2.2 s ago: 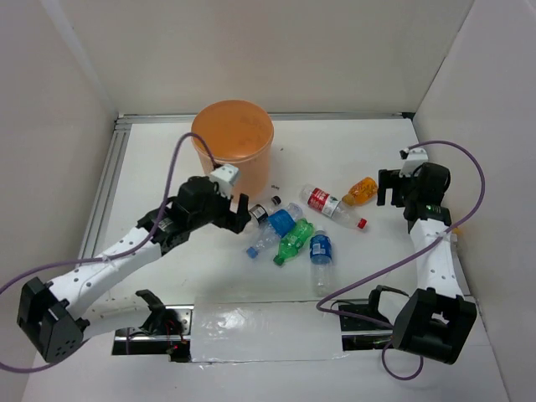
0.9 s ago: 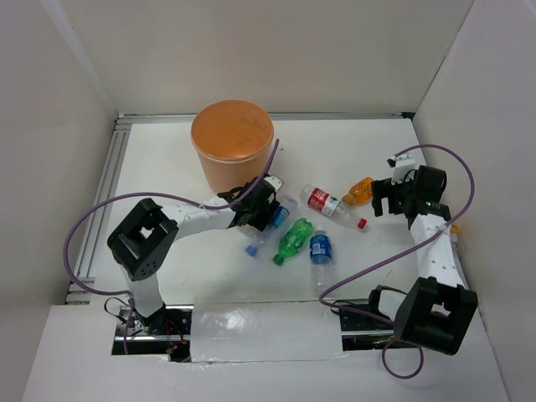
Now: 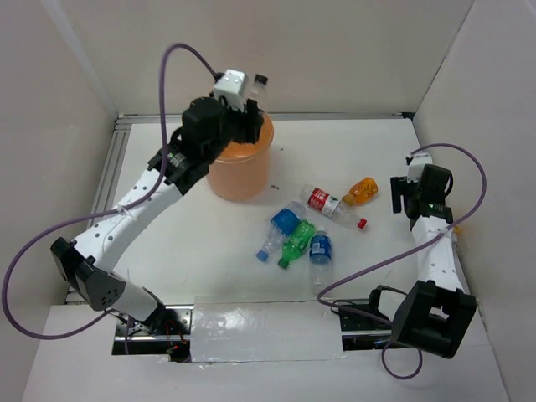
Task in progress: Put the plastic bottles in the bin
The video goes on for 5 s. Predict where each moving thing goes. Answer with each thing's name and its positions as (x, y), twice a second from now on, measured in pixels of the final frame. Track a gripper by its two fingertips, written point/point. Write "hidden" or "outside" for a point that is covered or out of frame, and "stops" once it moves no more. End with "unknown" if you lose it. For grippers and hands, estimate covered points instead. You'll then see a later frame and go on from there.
small clear bottle with black cap: (254, 101) hidden hidden (233, 148) (233, 148) (233, 148) (233, 148) hidden hidden (233, 148) (233, 148)
blue-label bottle with blue cap: (281, 230) (281, 230) (281, 230) (282, 229) (288, 229) (290, 221) (273, 180) (240, 113) hidden (210, 148) (210, 148)
green bottle: (296, 243) (296, 243) (296, 243) (297, 244) (303, 249) (307, 258) stops
blue-label bottle with white cap: (321, 261) (321, 261) (321, 261) (321, 262) (325, 265) (333, 269) (338, 271) stops
red-label bottle with red cap: (332, 207) (332, 207) (332, 207) (332, 207) (332, 207) (332, 207) (332, 207) (333, 207) (333, 209) (327, 183) (292, 103)
small clear bottle with yellow cap: (453, 241) hidden hidden hidden (298, 90) (264, 105) (240, 137) (243, 151) stops
robot's left gripper: (244, 114)/(264, 120) (219, 133)/(247, 136) (261, 161)/(287, 177) (259, 212)/(280, 229) (267, 230)/(284, 245) (279, 238)/(279, 238) (269, 195)/(269, 195) (224, 120)/(224, 120) (215, 136)/(244, 139) (261, 224)/(280, 244) (292, 245)/(307, 268)
robot's right gripper: (401, 202)/(429, 199) (420, 210)/(448, 211) (436, 230)/(466, 231) (428, 226)/(445, 225) (332, 122)/(341, 108) (234, 116)/(237, 99) (289, 92)/(302, 80) (307, 180)/(321, 167) (307, 203)/(322, 188) (313, 189)/(315, 187) (289, 86)/(293, 76)

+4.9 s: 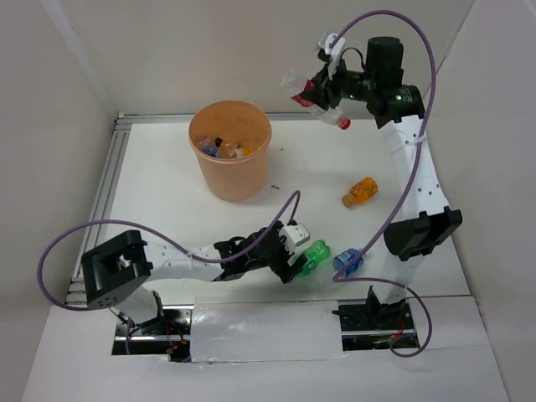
green bottle: (307, 260) (307, 260) (307, 240) (278, 181) (232, 120) hidden (234, 150) (234, 150) (234, 149) (228, 147) (228, 147)
blue-label bottle with white cap: (338, 271) (338, 271) (338, 271) (338, 271) (338, 271) (338, 271) (338, 271) (338, 271) (338, 270) (338, 267) (326, 236)
red-label bottle with red cap: (314, 100) (216, 113) (217, 144) (219, 151) hidden hidden (214, 152) stops
orange bottle: (360, 192) (360, 192) (360, 192) (360, 192) (360, 192) (360, 192) (355, 187) (300, 103) (231, 117) (250, 142) (250, 142)
robot's left gripper: (287, 245)/(302, 268) (292, 249)/(306, 270) (293, 248)/(306, 264) (264, 156)/(286, 165) (213, 137)/(240, 138) (239, 141)/(270, 154) (289, 222)/(308, 245) (300, 246)/(315, 270) (312, 247)/(326, 272) (330, 261)/(339, 280) (310, 236)/(318, 246)
robot's right gripper: (300, 95)/(305, 85) (204, 107)/(206, 97) (256, 109)/(269, 89) (356, 136)/(371, 134) (354, 168)/(374, 174) (357, 179)/(378, 190) (346, 183)/(364, 191) (291, 96)/(303, 82) (225, 121)/(235, 101) (325, 117)/(344, 111) (377, 139)/(381, 139)

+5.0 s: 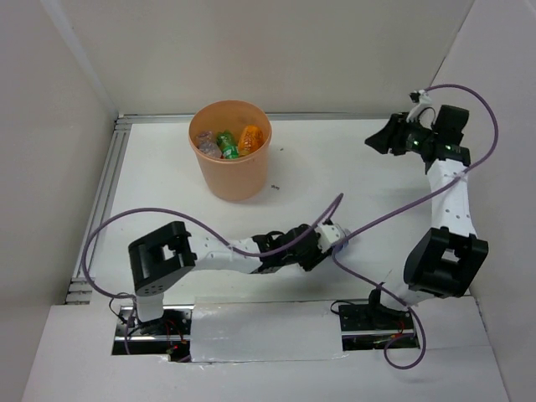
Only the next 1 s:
blue-label bottle with white cap: (331, 248) (275, 124) (241, 119)
robot's left gripper: (316, 246)/(322, 257) (272, 137)/(285, 144) (217, 125)/(244, 127)
robot's right gripper: (366, 140)/(376, 139) (378, 152)/(384, 152) (356, 183)/(375, 178)

